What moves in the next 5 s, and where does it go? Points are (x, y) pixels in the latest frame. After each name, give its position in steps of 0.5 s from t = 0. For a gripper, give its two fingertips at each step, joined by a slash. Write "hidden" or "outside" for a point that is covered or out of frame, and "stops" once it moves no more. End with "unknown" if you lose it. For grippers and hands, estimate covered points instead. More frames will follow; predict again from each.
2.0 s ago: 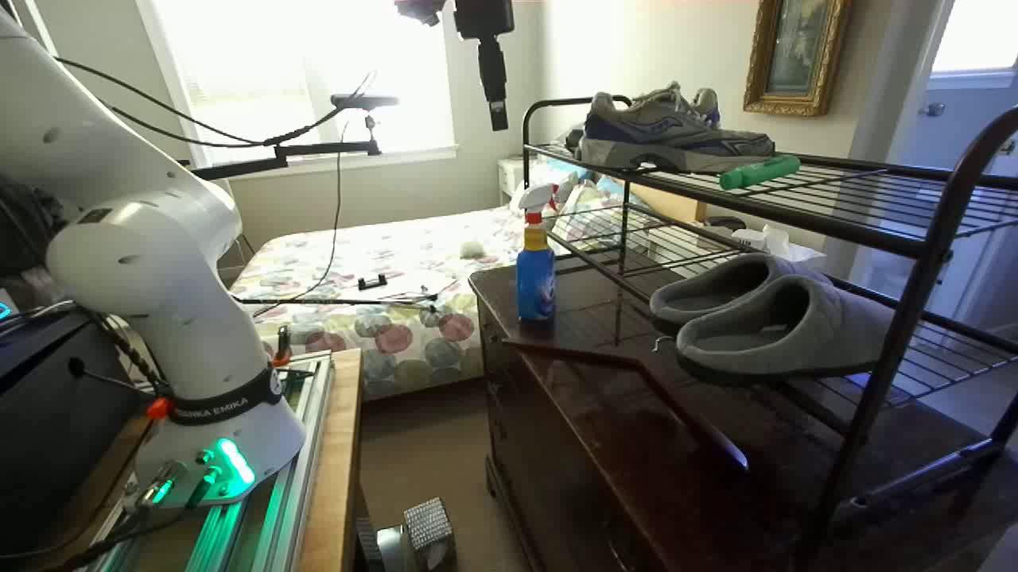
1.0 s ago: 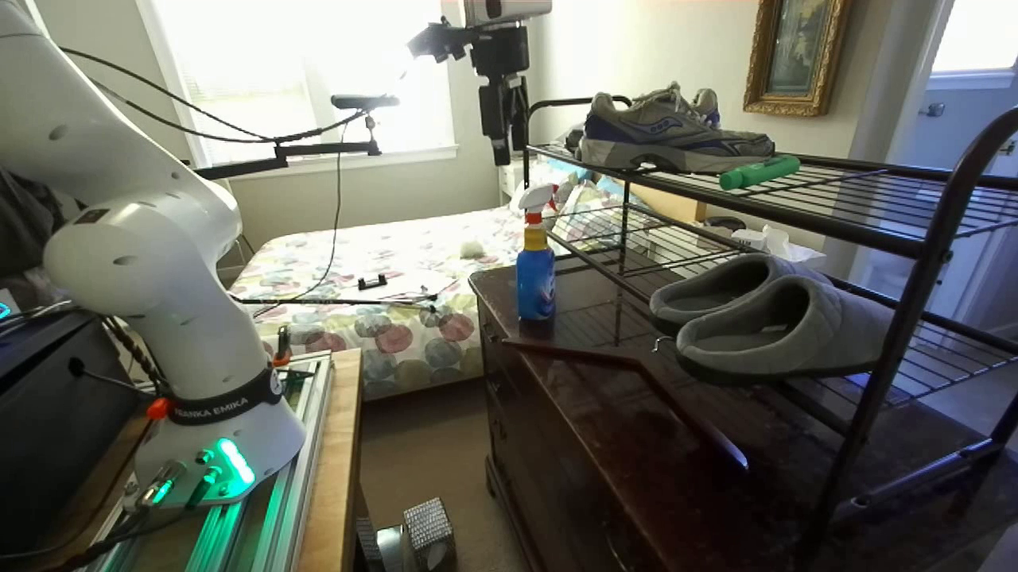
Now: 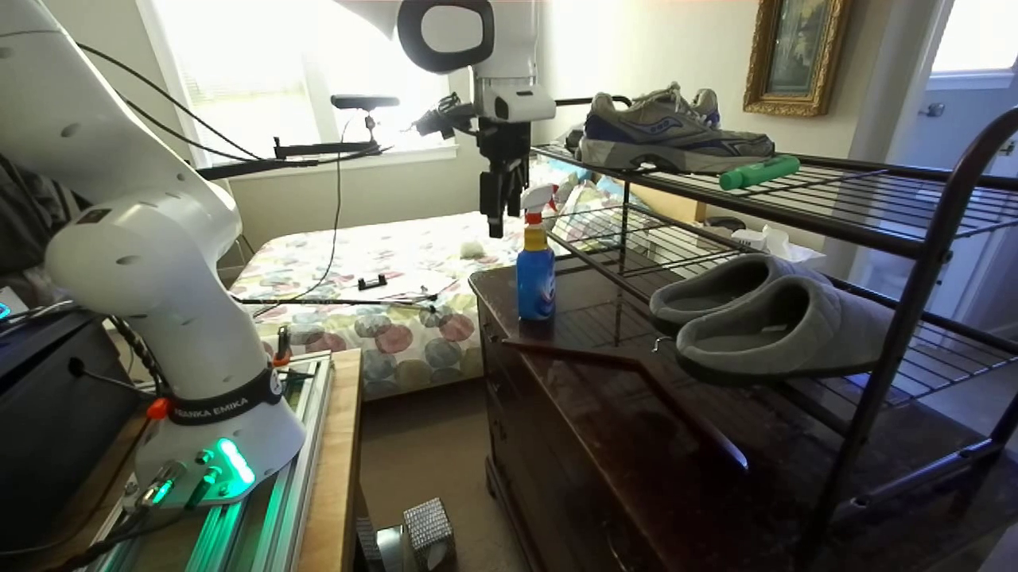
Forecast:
dark wooden clothes hanger: (633, 384) (633, 384) (633, 384) (633, 384) (633, 384) (633, 384) (633, 384) (638, 379) (617, 385) (588, 394) (579, 397)
gripper: (498, 239)/(515, 219) (508, 314)/(522, 288) (513, 359)/(527, 330) (521, 362)/(536, 335) (524, 357)/(538, 330) (537, 353)/(545, 327) (547, 356)/(552, 340) (552, 351)/(554, 343) (541, 355)/(545, 347) (499, 355)/(506, 348) (512, 321)/(518, 313)

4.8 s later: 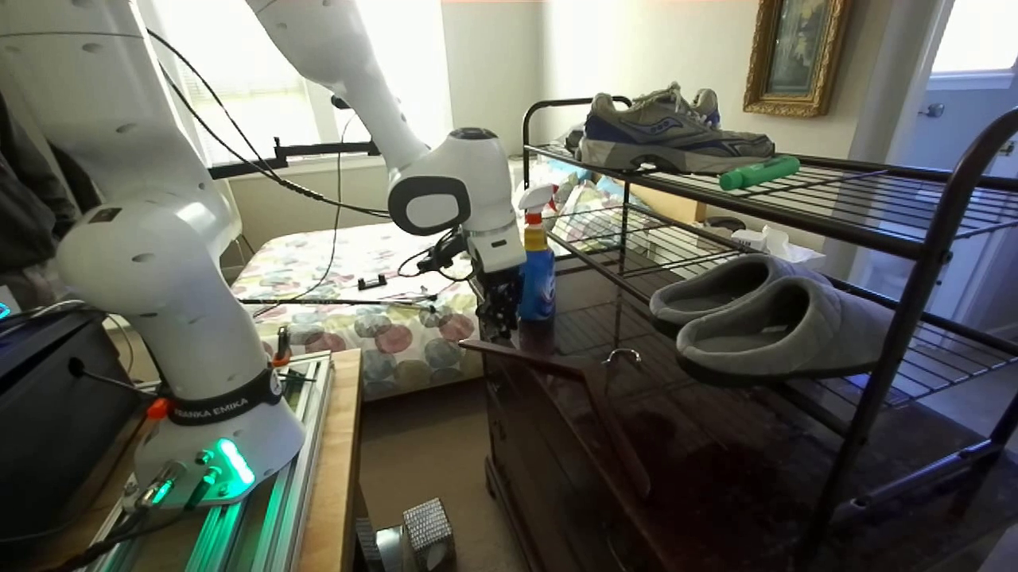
gripper: (506, 337)/(512, 329) (509, 311)/(514, 303) (491, 325)/(506, 313) (489, 330)/(512, 309) (488, 356)/(513, 331) (467, 356)/(493, 333) (456, 357)/(480, 334) (456, 361)/(481, 338) (467, 368)/(493, 343) (475, 372)/(490, 358) (483, 369)/(485, 367)

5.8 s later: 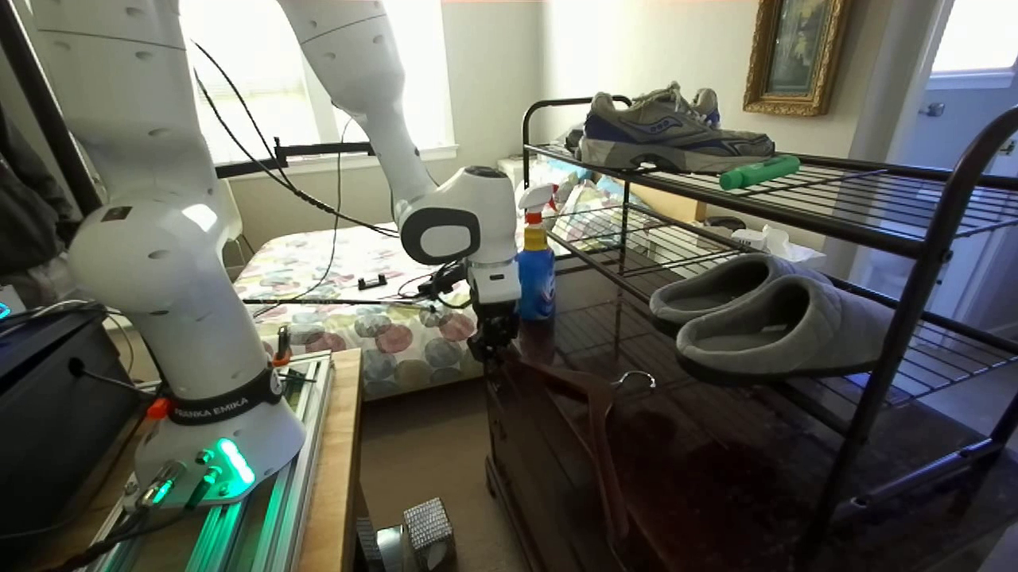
dark wooden clothes hanger: (582, 419) (581, 421) (581, 421) (574, 428) (569, 437) (579, 441) (577, 433) (547, 416) (503, 387) (458, 364) (423, 345)
gripper: (496, 368)/(500, 364) (482, 369)/(501, 353) (478, 363)/(505, 342) (485, 363)/(499, 355) (488, 362)/(497, 357) (500, 353)/(510, 347) (517, 326)/(527, 319) (479, 308)/(490, 302) (451, 267)/(464, 261) (429, 238)/(443, 232) (423, 243)/(435, 237)

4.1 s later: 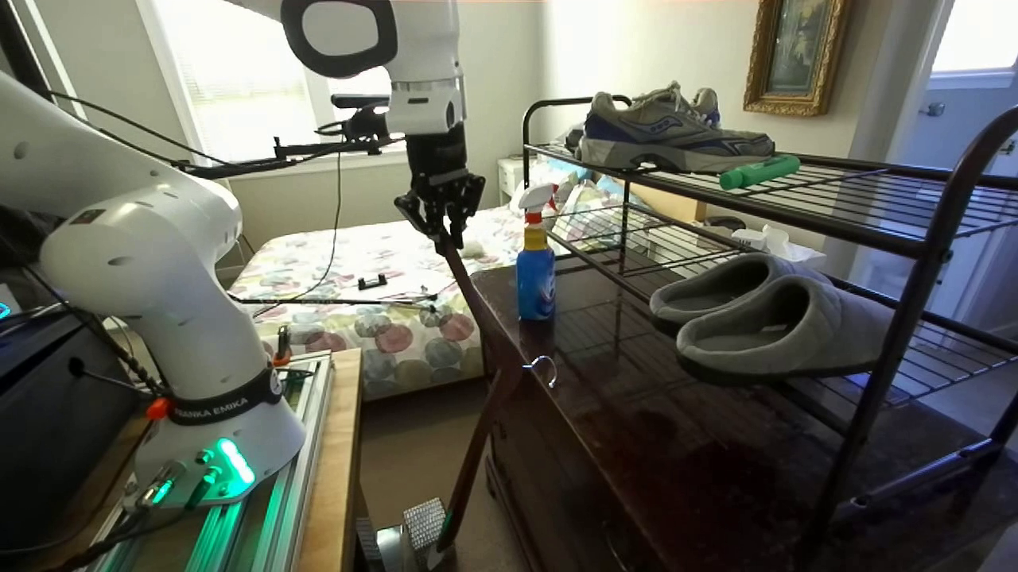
dark wooden clothes hanger: (490, 378) (446, 359) (429, 338) (451, 315) (468, 288) (469, 278) (469, 274) (467, 253) (464, 233) (474, 230) (486, 238)
gripper: (444, 256)/(457, 250) (427, 237)/(440, 231) (424, 243)/(436, 237) (444, 221)/(451, 215) (460, 199)/(465, 190) (466, 190)/(468, 179) (465, 202)/(467, 190) (457, 188)/(460, 174) (445, 179)/(448, 163) (451, 184)/(456, 168) (454, 190)/(459, 174)

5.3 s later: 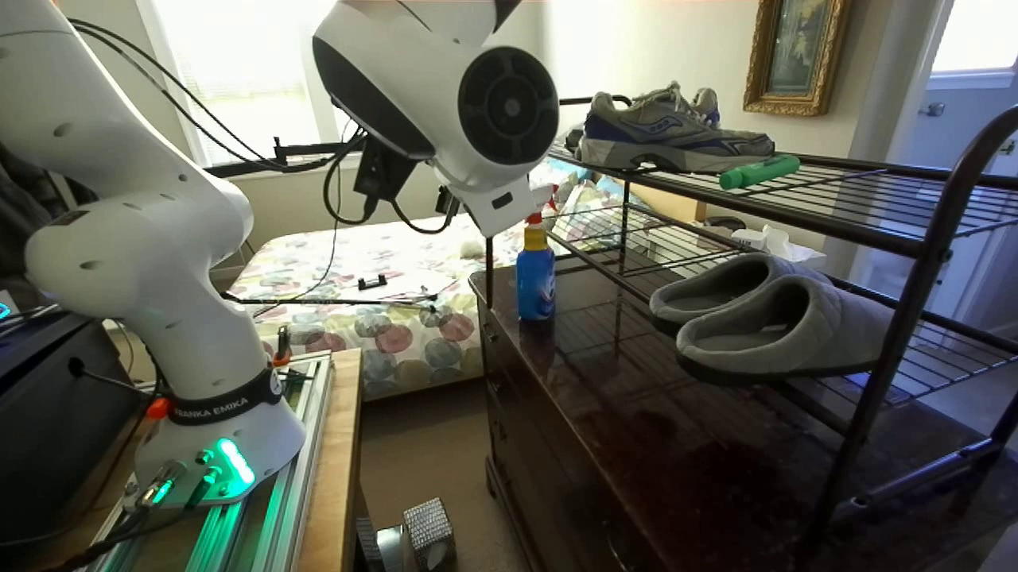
dark wooden clothes hanger: (487, 238) (482, 218) (477, 198) (486, 186) (512, 186) (523, 180) (533, 177) (534, 181) (530, 192) (527, 208) (527, 211)
gripper: (447, 184)/(451, 167) (409, 142)/(411, 124) (418, 126)/(420, 106) (431, 132)/(433, 113) (455, 149)/(457, 132) (464, 152)/(465, 135) (473, 155)/(475, 139) (471, 158)/(474, 141) (464, 178)/(478, 134) (468, 237)/(484, 185) (452, 268)/(458, 219)

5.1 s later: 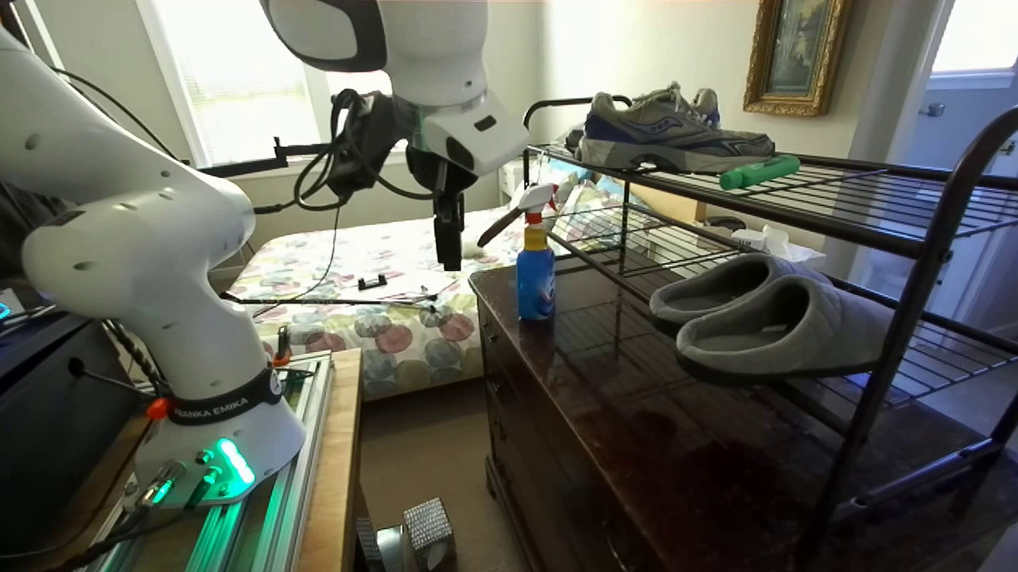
gripper: (451, 271)/(454, 223) (452, 270)/(451, 222) (451, 259)/(428, 216) (449, 251)/(416, 214) (478, 231)/(435, 208) (505, 204)/(458, 195) (497, 199)/(455, 187) (512, 192)/(475, 182) (528, 191)/(498, 180) (541, 201)/(513, 192) (553, 199)/(528, 191)

